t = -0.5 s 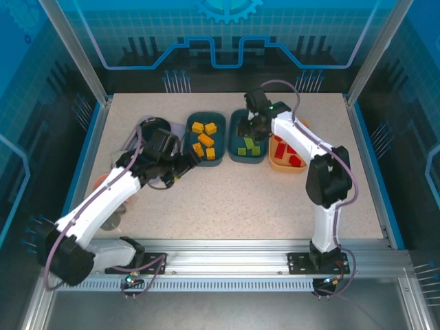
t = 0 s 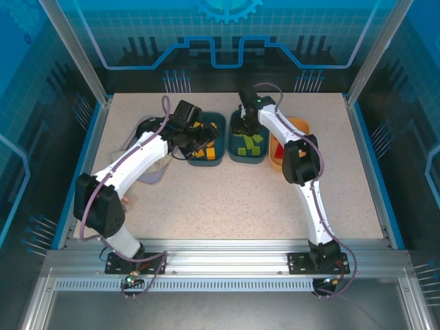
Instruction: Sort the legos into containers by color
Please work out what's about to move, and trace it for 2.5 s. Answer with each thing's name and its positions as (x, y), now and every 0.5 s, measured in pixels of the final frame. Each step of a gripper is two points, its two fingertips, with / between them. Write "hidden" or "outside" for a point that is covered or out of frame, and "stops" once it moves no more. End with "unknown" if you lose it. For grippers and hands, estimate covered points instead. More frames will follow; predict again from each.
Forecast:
orange container with red legos: (289, 144) (289, 144) (289, 144) (289, 144) (289, 140) (289, 133)
robot's left gripper: (198, 151)/(214, 138) (194, 150)/(211, 137) (167, 162)/(190, 150) (128, 178)/(155, 169) (129, 169)/(153, 162) (132, 161)/(154, 155)
robot's right gripper: (235, 134)/(241, 135) (233, 133)/(246, 136) (243, 137)/(268, 133) (288, 170)/(315, 166) (294, 164)/(319, 164) (285, 158)/(308, 155)

